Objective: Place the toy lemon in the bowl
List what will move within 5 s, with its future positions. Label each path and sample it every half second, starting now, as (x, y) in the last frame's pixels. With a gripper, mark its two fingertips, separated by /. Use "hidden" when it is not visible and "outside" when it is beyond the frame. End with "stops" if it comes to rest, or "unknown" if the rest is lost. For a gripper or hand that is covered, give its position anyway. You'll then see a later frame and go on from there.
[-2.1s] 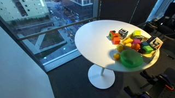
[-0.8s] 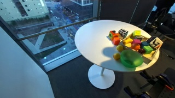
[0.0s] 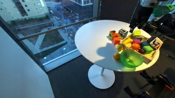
gripper: (139, 29)/(131, 32) (132, 35)/(125, 39) (129, 41)/(122, 45) (129, 41)/(122, 45) (128, 43)/(121, 47) (125, 45)/(118, 48) (123, 45)/(116, 49) (122, 46)/(116, 50) (122, 46)/(116, 50) (122, 46)/(115, 50) (122, 45)/(115, 48)

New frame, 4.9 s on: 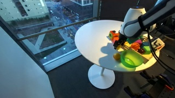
yellow toy lemon: (118, 47) (118, 47) (118, 46) (119, 44) (121, 42) (124, 41) (130, 44) (134, 51) (136, 55) (135, 58) (133, 59)
gripper: (122, 45)/(115, 49) (121, 45)/(115, 48) (120, 45)/(116, 47) (120, 44)/(116, 46) (122, 41)/(117, 43) (126, 41)/(122, 43) (130, 43)/(127, 46) (134, 49)/(131, 53) (136, 54)/(133, 58) (135, 56)/(132, 60) (133, 59)/(130, 63)

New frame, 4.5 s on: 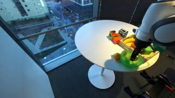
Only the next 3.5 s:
yellow toy lemon: (135, 58) (133, 59) (132, 61) (131, 61) stops
gripper: (135, 56)/(132, 60) (133, 59)/(130, 63) (133, 58)/(129, 64) (132, 55)/(128, 61) (133, 51)/(129, 57) (139, 45)/(135, 52) (150, 42)/(146, 48) (159, 34)/(154, 40)

